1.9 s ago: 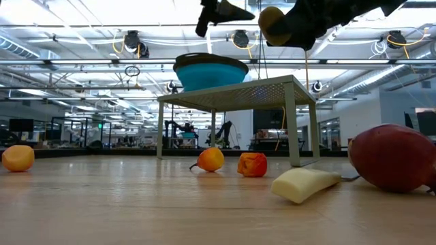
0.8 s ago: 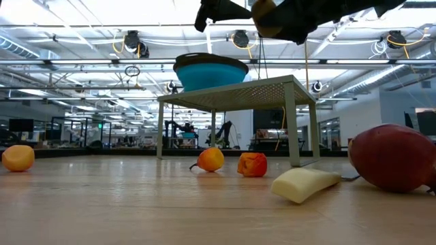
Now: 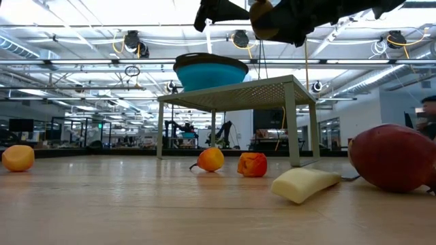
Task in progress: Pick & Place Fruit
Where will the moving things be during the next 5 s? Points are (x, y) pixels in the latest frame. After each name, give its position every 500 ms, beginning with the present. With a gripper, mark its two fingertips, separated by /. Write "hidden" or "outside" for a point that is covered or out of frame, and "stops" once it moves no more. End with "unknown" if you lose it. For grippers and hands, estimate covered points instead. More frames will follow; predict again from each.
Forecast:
brown potato: (264, 20) (264, 18) (264, 16) (264, 14) (264, 14) (264, 12) (262, 11) (255, 10) (246, 9) (241, 10) (242, 10)
robot's left gripper: (254, 14)/outside (253, 18)/outside (253, 14)/outside (257, 10)/outside (258, 8)/outside (258, 7)/outside (257, 7)/outside (250, 7)/outside (239, 5)/outside stops
robot's right gripper: (251, 34)/(254, 43) (250, 26)/(253, 36) (250, 27)/(253, 37) (250, 27)/(253, 37) (250, 24)/(253, 37) (250, 25)/(255, 42) (253, 33)/(257, 49) (260, 42)/(263, 55) (268, 43)/(269, 50) (291, 33)/(291, 33) (318, 23)/(318, 23)

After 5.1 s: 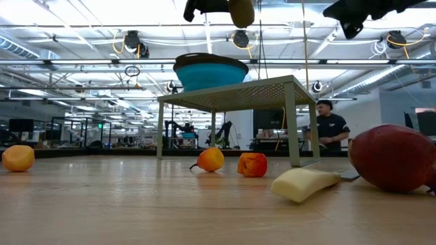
brown potato: (242, 10) (242, 10) (241, 11) (241, 16) (241, 19) (237, 27) (227, 26) (216, 19) (217, 20) (222, 33) (221, 50)
robot's left gripper: (237, 5)/outside (237, 5)/outside (236, 7)/outside (234, 18)/(241, 3) (235, 23)/(240, 7) (232, 27)/(237, 12) (222, 33)/(230, 21) (209, 15)/(219, 8) (211, 13)/(220, 10) (222, 27)/(230, 28) (220, 43)/(228, 44)
robot's right gripper: (323, 22)/(323, 22) (339, 30)/(339, 30) (341, 43)/(341, 43) (339, 52)/(339, 52) stops

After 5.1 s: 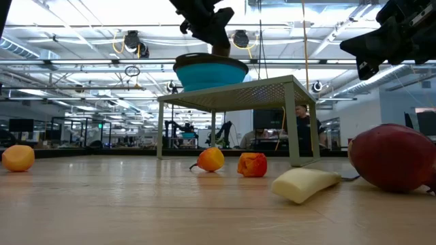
robot's left gripper: (220, 45)/(228, 45) (223, 50)/(231, 47) (219, 60)/(228, 54) (221, 61)/(230, 55) (225, 63)/(235, 57) (226, 64)/(235, 58) (224, 65)/(237, 57) (218, 39)/(231, 27) (212, 16)/(221, 5) (215, 10)/(219, 6) (221, 5)/(221, 4)

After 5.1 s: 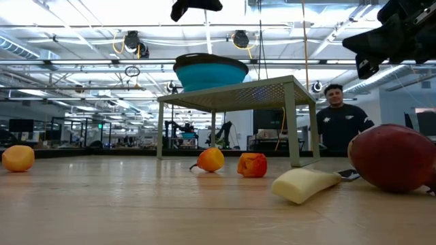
robot's left gripper: (220, 9)/(221, 8) (217, 13)/(217, 12) (178, 14)/(178, 13) (151, 24)/(151, 23) (135, 36)/(135, 35) (122, 33)/(122, 32) (117, 36)/(116, 35) (115, 35)/(115, 34) stops
robot's right gripper: (341, 51)/(341, 51) (341, 46)/(341, 46) (338, 31)/(338, 31) (331, 17)/(331, 17) (327, 7)/(327, 7) outside (333, 8)/(333, 8) (358, 33)/(359, 38) (376, 43)/(381, 62) (407, 11)/(407, 44) (406, 11)/(405, 44)

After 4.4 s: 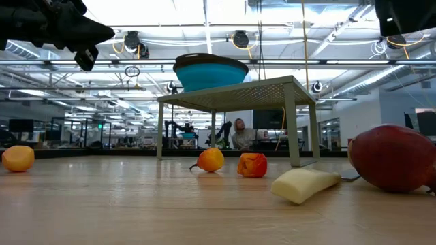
brown potato: (386, 154) (386, 154) (386, 154) (386, 154) (386, 154) (386, 154) (386, 154) (386, 154) (380, 154) (374, 154) (373, 154)
robot's right gripper: (404, 14)/(405, 45) (406, 12)/(406, 44) (380, 20)/(388, 63) (370, 19)/(385, 70) (378, 53)/(398, 93) (385, 101)/(411, 132) (364, 121)/(388, 146) (359, 126)/(380, 148) (363, 149)/(379, 170) (361, 148)/(377, 169) (360, 165)/(376, 183)

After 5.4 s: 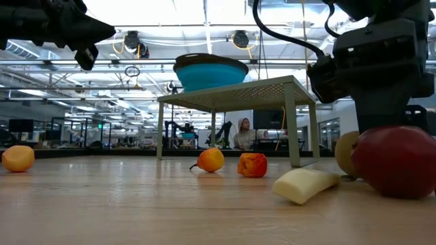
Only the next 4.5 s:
brown potato: (378, 154) (387, 154) (394, 130) (386, 100) (350, 58) (321, 21) (311, 11) (302, 16) (295, 20) (289, 24)
robot's left gripper: (116, 32)/(115, 30) (116, 32)/(115, 30) (116, 32)/(115, 30) (116, 32)/(115, 30) (116, 32)/(115, 31) (116, 33)/(115, 31) (116, 33)/(115, 31) (116, 33)/(115, 31) (117, 33)/(116, 31) (114, 46)/(113, 44)
robot's right gripper: (365, 173)/(383, 188) (371, 178)/(384, 187) (383, 162)/(396, 175) (369, 114)/(383, 135) (323, 62)/(334, 90) (293, 15)/(302, 51) (291, 11)/(299, 48) (286, 23)/(283, 50) (295, 33)/(276, 41) (285, 48)/(266, 43)

